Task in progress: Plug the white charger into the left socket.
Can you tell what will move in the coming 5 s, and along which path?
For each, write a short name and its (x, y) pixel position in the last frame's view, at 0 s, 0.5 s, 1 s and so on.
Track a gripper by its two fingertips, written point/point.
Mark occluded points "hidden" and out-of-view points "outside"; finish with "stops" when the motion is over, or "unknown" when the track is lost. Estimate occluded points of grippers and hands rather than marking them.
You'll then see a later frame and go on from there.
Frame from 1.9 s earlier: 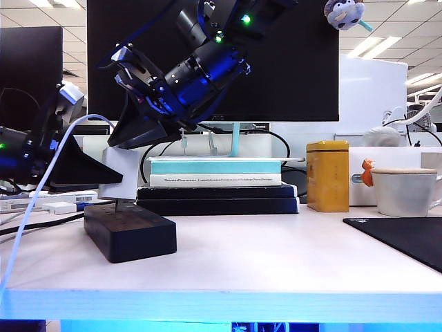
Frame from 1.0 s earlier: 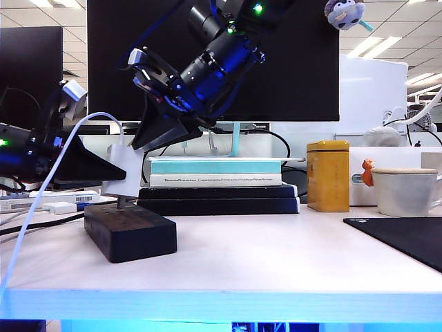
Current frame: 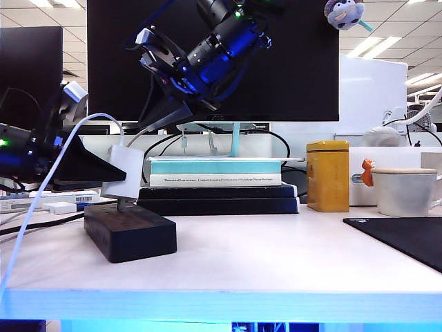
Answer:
black power strip: (128, 232) (128, 232) (128, 232) (128, 232) (128, 232) (128, 232) (128, 232) (139, 231) (142, 231) stops
robot's left gripper: (122, 180)/(126, 176) (121, 182)/(125, 180) (121, 183)/(125, 180) (120, 184)/(124, 182) (119, 186)/(123, 184) (115, 192)/(120, 190) (114, 195)/(119, 193) (121, 197)/(126, 196) (124, 191)/(131, 188) (129, 190)/(136, 187) (129, 191)/(136, 188)
robot's right gripper: (141, 123)/(150, 127) (141, 131)/(150, 134) (131, 140)/(141, 143) (128, 150)/(129, 150) (121, 150)/(122, 150) (115, 154)/(115, 154) (113, 159)/(114, 159) (118, 165)/(119, 165) (122, 160)/(123, 161) (131, 161)/(132, 161) (132, 161)/(132, 161)

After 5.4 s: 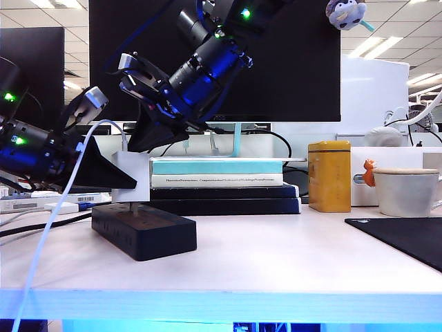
white charger: (131, 176) (130, 177) (130, 177) (129, 177) (128, 178) (127, 183) (129, 187) (129, 187) (113, 185) (108, 186) (108, 186)
black power strip: (143, 230) (143, 230) (143, 230) (142, 231) (142, 231) (142, 231) (142, 231) (141, 231) (126, 226) (122, 225) (122, 225)
robot's left gripper: (129, 193)/(135, 191) (127, 195)/(133, 193) (127, 195)/(134, 193) (121, 209)/(133, 205) (122, 192)/(134, 186) (126, 188)/(136, 183) (131, 187)/(142, 183) (105, 169)/(132, 167) (67, 152)/(102, 161) (55, 169)/(88, 177) outside/(39, 167)
robot's right gripper: (134, 163)/(135, 163) (133, 164)/(134, 164) (133, 164)/(134, 164) (134, 164)/(135, 164) (133, 164)/(134, 164) (135, 171)/(136, 172) (143, 172)/(144, 172) (144, 164)/(145, 164) (166, 156)/(167, 156) (178, 130)/(179, 130) (193, 90)/(194, 90)

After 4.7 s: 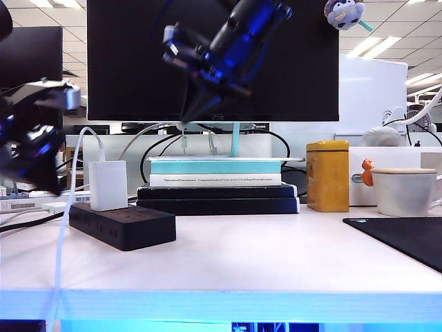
robot's left gripper: (24, 178)/(59, 194) (41, 95)/(51, 96) outside outside outside outside outside outside outside outside outside
robot's right gripper: (185, 117)/(185, 118) (202, 56)/(202, 57) outside (332, 44)/(333, 44) (395, 205)/(396, 205) (424, 245)/(425, 245) (423, 244)/(424, 243) (437, 156)/(438, 156) outside outside outside

